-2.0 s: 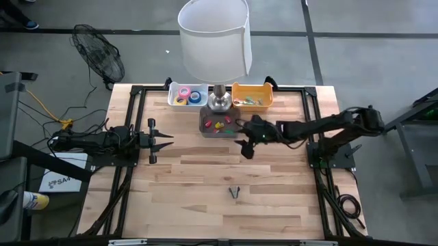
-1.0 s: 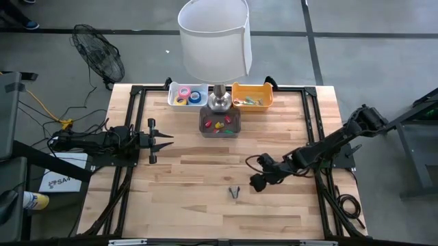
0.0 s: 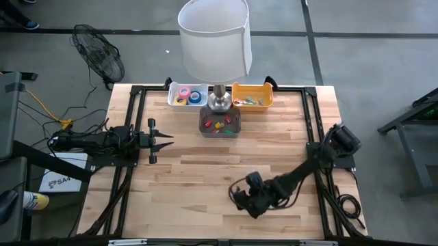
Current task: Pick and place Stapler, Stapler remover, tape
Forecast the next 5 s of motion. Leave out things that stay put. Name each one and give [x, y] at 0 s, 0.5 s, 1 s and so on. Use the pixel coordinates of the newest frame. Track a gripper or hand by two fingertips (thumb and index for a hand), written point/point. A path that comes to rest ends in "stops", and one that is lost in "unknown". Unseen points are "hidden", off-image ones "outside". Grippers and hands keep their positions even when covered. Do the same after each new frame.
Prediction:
robot's right gripper: [239, 195]/[249, 191] [238, 206]/[245, 199] [228, 209]/[236, 202] [226, 197]/[235, 194] [228, 197]/[235, 196] [229, 197]/[236, 196] [228, 199]/[235, 199] [228, 210]/[239, 208] [235, 198]/[246, 196] [229, 191]/[242, 189] [229, 185]/[243, 185]

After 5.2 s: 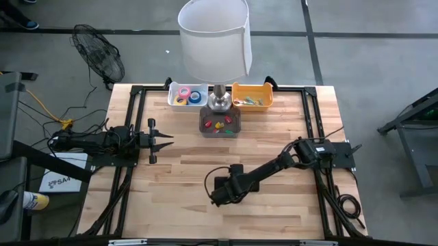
human hand: outside outside outside outside outside outside outside outside outside [268, 245]/[260, 243] [266, 243]/[254, 235]
robot's right gripper: [230, 179]/[243, 179] [231, 179]/[241, 178] [230, 180]/[244, 180] [228, 187]/[241, 187] [230, 185]/[240, 184] [233, 180]/[237, 179] [245, 133]/[248, 130] [259, 103]/[261, 99] [263, 105]/[266, 101] [263, 98]/[266, 96] [253, 97]/[257, 96]

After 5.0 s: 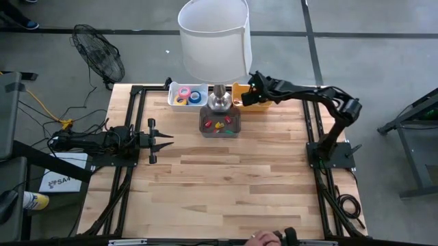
robot's right gripper: [253, 97]/[257, 96] [252, 96]/[260, 94] [250, 96]/[259, 94] [240, 107]/[247, 102] [246, 119]/[253, 114] [247, 132]/[252, 126] [258, 142]/[259, 133] [267, 147]/[267, 136] [274, 149]/[273, 138] stops

